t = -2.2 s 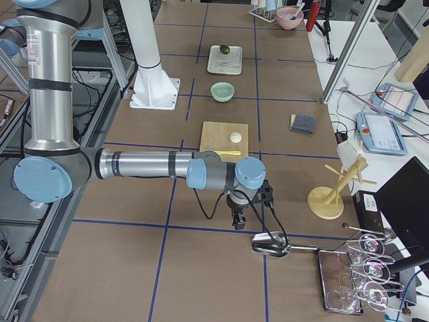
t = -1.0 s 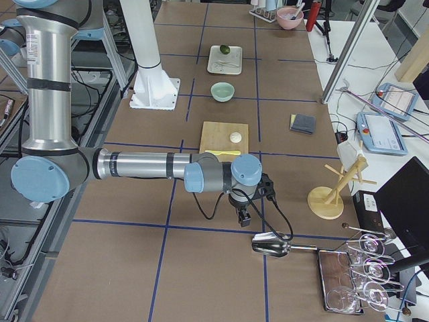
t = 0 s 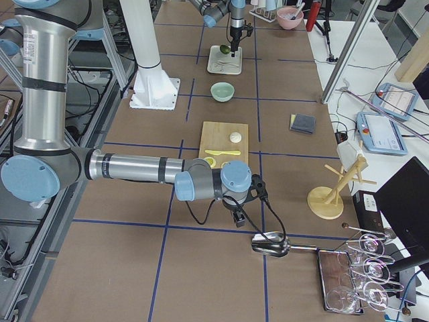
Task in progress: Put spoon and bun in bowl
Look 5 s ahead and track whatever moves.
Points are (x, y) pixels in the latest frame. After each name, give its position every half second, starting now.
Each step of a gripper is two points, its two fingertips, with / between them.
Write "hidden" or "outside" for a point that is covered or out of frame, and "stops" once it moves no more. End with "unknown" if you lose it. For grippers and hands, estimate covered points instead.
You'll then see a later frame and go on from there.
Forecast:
white spoon: (227, 64) (227, 64) (227, 64) (227, 64) (227, 64) (231, 70) (233, 76) (229, 86) (228, 90) (228, 92) hidden
robot's left gripper: (236, 52)/(233, 57) (234, 58)/(232, 64) (233, 60)/(230, 66) (231, 64)/(230, 68) (231, 65)/(230, 67) (238, 69)/(237, 70) (237, 79)/(237, 80) (235, 82)/(235, 84) (239, 70)/(237, 76) (246, 50)/(242, 57) (246, 46)/(242, 53)
robot's right gripper: (228, 198)/(236, 220) (226, 197)/(234, 219) (226, 197)/(234, 218) (226, 197)/(233, 219) (227, 195)/(235, 216) (233, 182)/(241, 202) (233, 175)/(241, 196) (232, 175)/(239, 195) (231, 156)/(236, 175) (230, 129)/(232, 145) (231, 127)/(232, 141)

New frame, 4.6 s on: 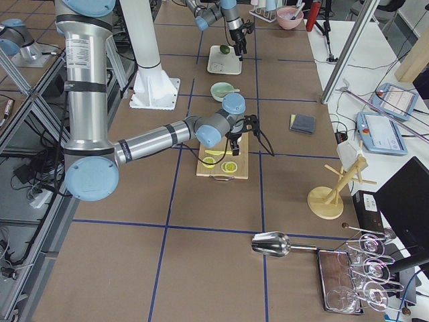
round white bun: hidden (235, 138) (235, 127) (234, 115) (231, 102) (226, 95) (222, 91) (219, 87) (219, 89) (219, 91) hidden
robot's left gripper: (246, 49)/(242, 55) (246, 46)/(242, 53) (246, 46)/(242, 53) (246, 47)/(243, 53) (246, 44)/(242, 51) (245, 43)/(241, 50) (245, 43)/(242, 50) (245, 43)/(242, 50) (245, 43)/(241, 50) (244, 40)/(239, 47) (250, 21)/(244, 27)
robot's right gripper: (230, 127)/(232, 143) (231, 128)/(232, 141) (234, 132)/(235, 144) (234, 132)/(235, 139) (231, 104)/(231, 106) (219, 87)/(219, 89) (219, 83)/(218, 89) (219, 81)/(218, 90) (220, 81)/(218, 90) (223, 85)/(222, 95) (234, 111)/(234, 123)

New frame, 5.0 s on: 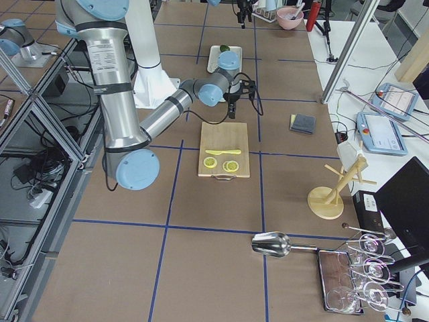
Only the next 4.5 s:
robot's left gripper: (250, 23)/(244, 29) outside/(248, 6) outside/(239, 0) outside outside outside outside outside stops
robot's right gripper: (234, 109)/(233, 120) (235, 152)/(239, 171) (227, 167)/(231, 188) (221, 181)/(223, 203) (221, 184)/(224, 207) (221, 184)/(225, 207) (222, 183)/(226, 206) (227, 188)/(231, 210) (229, 191)/(234, 213) (228, 191)/(233, 214)

